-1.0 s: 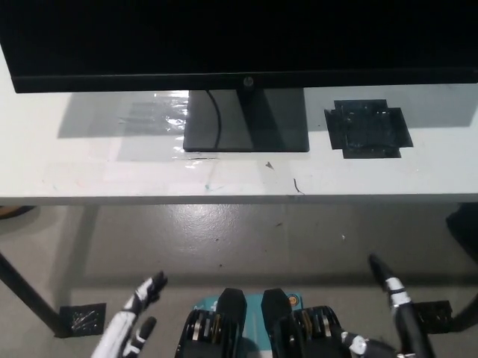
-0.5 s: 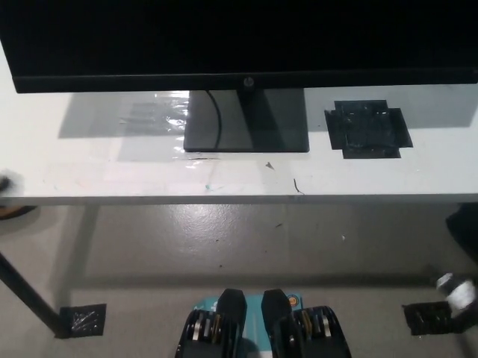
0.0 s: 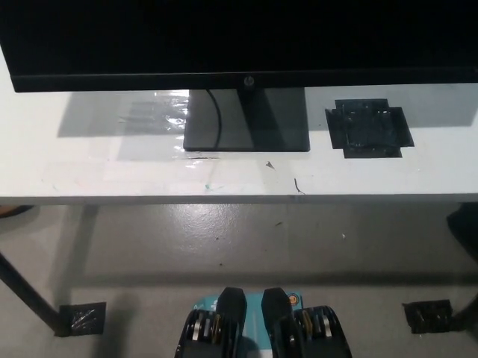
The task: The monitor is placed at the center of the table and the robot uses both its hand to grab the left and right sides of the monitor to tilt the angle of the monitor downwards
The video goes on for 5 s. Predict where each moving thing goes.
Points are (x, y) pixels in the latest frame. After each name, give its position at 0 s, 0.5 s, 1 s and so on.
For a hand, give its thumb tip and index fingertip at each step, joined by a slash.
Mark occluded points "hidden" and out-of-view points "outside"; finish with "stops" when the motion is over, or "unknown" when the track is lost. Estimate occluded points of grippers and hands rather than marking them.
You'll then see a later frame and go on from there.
black HP monitor: (243, 52) (243, 51) (243, 50) (240, 49) (238, 49) (238, 49) (238, 48) (240, 46) (242, 46) (242, 45) (238, 43)
left robot hand: outside outside outside outside outside outside (10, 4)/(0, 0) (26, 13)/(7, 0) (31, 21)/(12, 0) (32, 32)/(13, 4) (25, 38)/(0, 10)
right robot hand: outside outside (453, 64)/(477, 22) (447, 70)/(477, 22) (446, 73)/(477, 22) (444, 72)/(477, 22) (439, 71)/(477, 22) (435, 69)/(474, 21) (433, 70)/(469, 21) (430, 69)/(467, 21) (429, 63)/(471, 16)

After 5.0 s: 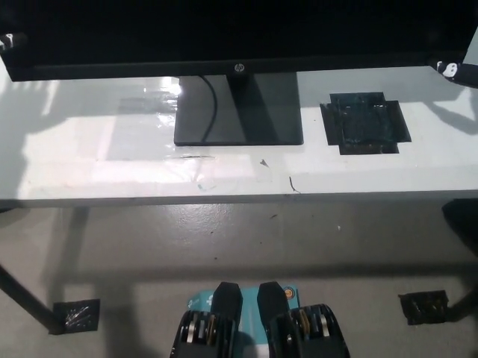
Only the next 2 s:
left robot hand: (25, 38)/(0, 10) (24, 114)/(0, 75) (50, 231)/(32, 183) (99, 299)/(99, 235) (150, 317)/(164, 239)
right robot hand: (429, 63)/(471, 16) (431, 93)/(477, 41) (423, 196)/(475, 127) (375, 281)/(429, 198) (303, 321)/(356, 224)

